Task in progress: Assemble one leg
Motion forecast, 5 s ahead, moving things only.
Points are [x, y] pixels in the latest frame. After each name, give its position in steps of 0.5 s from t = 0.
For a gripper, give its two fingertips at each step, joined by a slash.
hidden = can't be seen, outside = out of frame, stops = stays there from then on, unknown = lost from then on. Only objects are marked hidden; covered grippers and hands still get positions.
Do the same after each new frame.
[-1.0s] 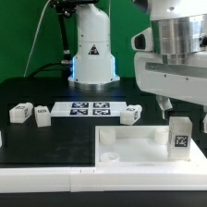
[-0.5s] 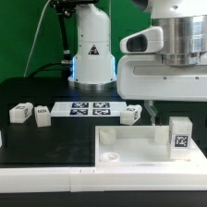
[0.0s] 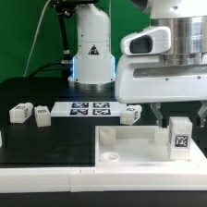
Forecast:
gripper: [163, 127]/[200, 126] [172, 127]/[191, 126] [171, 126]/[188, 128] [175, 125]/[187, 130] [179, 124]/[185, 131] [171, 122]/[196, 133] [164, 124]/[205, 130] [158, 129]/[200, 128] [169, 129]/[190, 128] [170, 128]/[188, 129] [174, 126]/[186, 132]

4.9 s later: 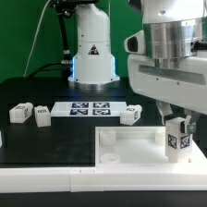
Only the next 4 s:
white table leg with marker tags: [179, 140] [181, 140] [180, 140] [181, 140] [181, 140] [180, 140] [178, 140] [171, 140] [165, 140]
white square tabletop: [145, 147] [145, 147] [145, 147] [145, 147] [145, 147] [144, 147] [143, 147] [137, 146] [132, 146]
gripper: [173, 127]/[186, 131] [179, 126]/[184, 133] [177, 123]/[189, 136] [168, 124]/[203, 133] [163, 128]/[205, 130] [162, 130]/[200, 128] [171, 129]/[190, 128] [161, 128]/[179, 130] [153, 127]/[173, 132]

